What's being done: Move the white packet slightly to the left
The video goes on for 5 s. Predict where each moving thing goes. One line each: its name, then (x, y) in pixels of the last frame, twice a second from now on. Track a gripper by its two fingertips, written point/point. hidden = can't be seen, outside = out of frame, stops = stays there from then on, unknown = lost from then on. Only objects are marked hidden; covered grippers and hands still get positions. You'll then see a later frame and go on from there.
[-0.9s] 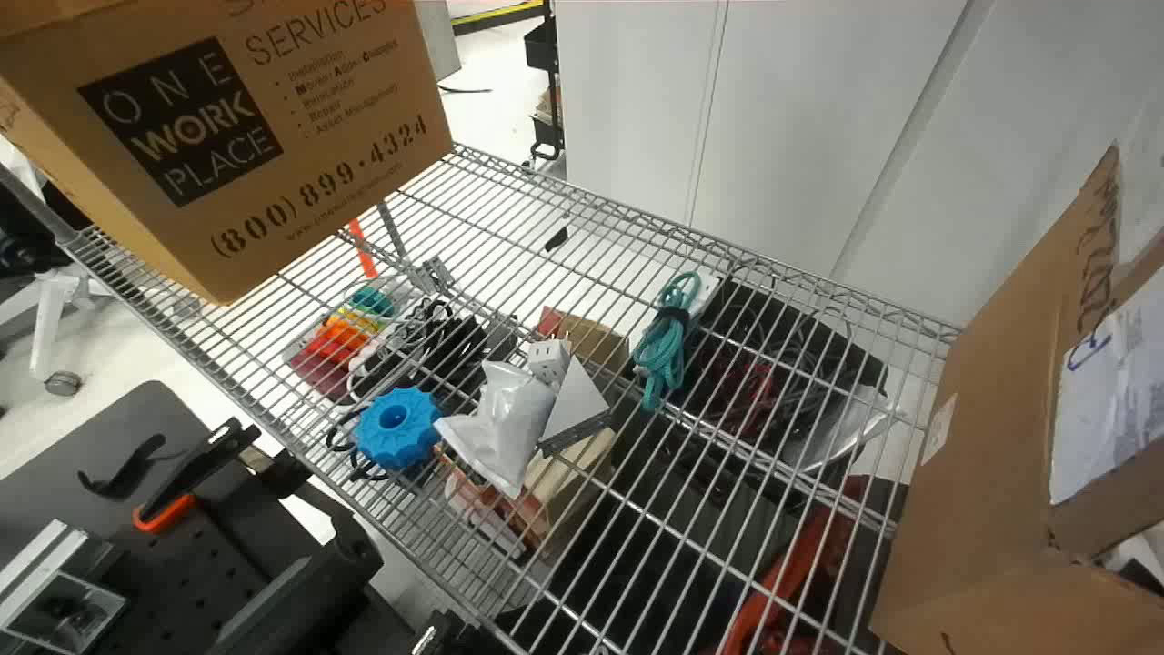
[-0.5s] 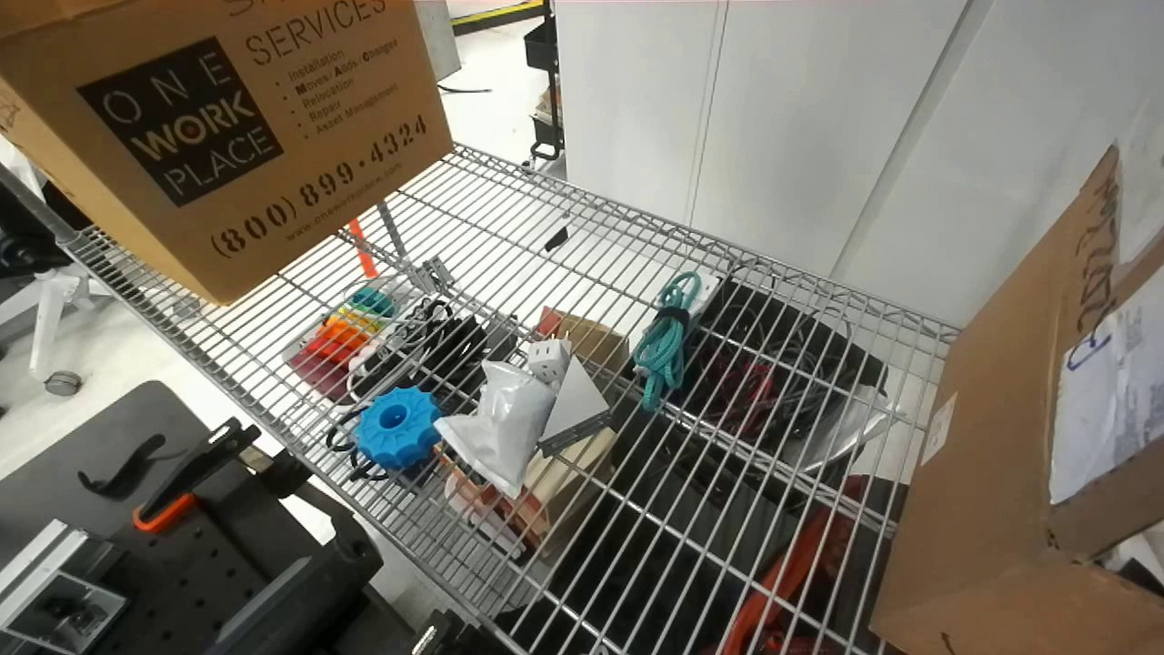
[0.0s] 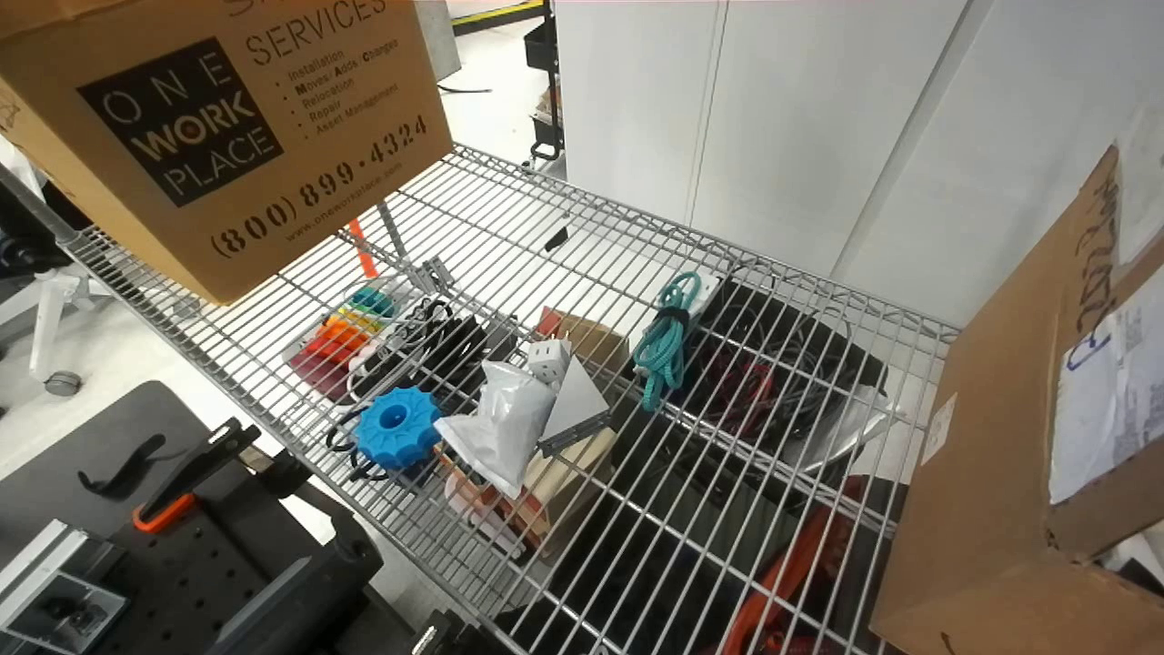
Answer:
gripper: outside outside outside outside outside (194, 200)/(125, 149) (410, 215)/(300, 198) (438, 219)/(329, 205) (452, 245)/(344, 232) (472, 331)/(380, 315) (500, 387)/(418, 367)

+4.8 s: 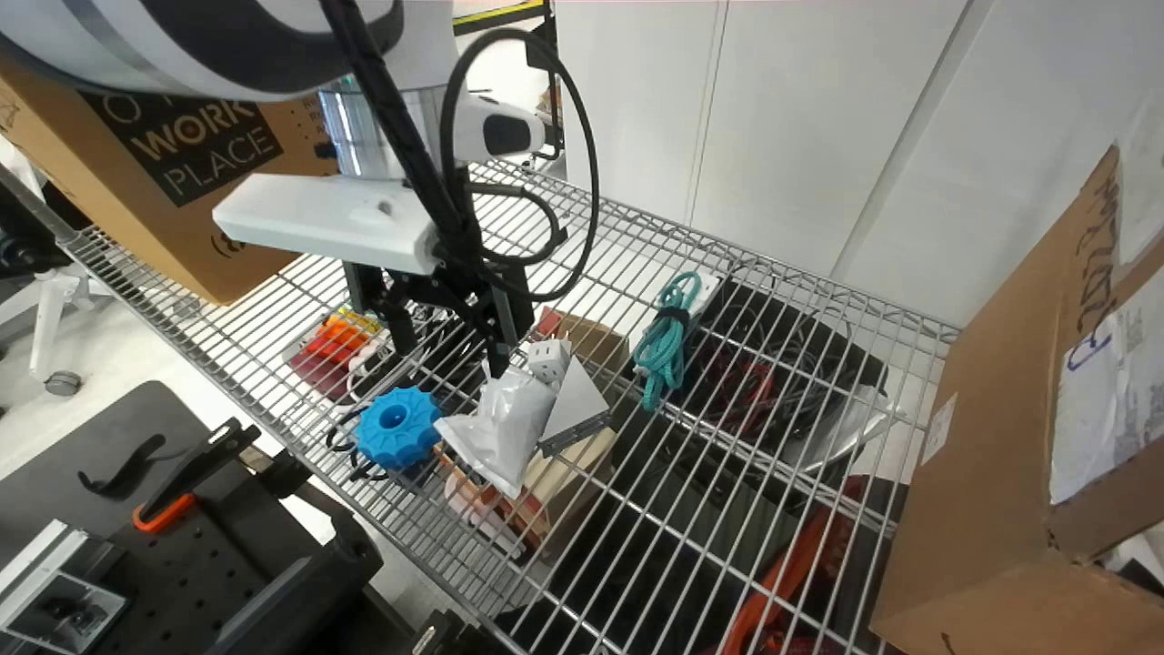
white plastic packet: (498, 426) (498, 426) (498, 426) (498, 426) (494, 418) (483, 372) (479, 300) (465, 251) (448, 218) (443, 232) (438, 246)
gripper: (497, 369)/(411, 350) (506, 405)/(426, 385) (531, 417)/(454, 395) (539, 426)/(467, 406) (532, 421)/(490, 410) (520, 380)/(495, 375) (508, 304)/(482, 302) (505, 249)/(480, 251) (460, 224)/(438, 230) (439, 227)/(412, 235) (461, 195)/(401, 216)

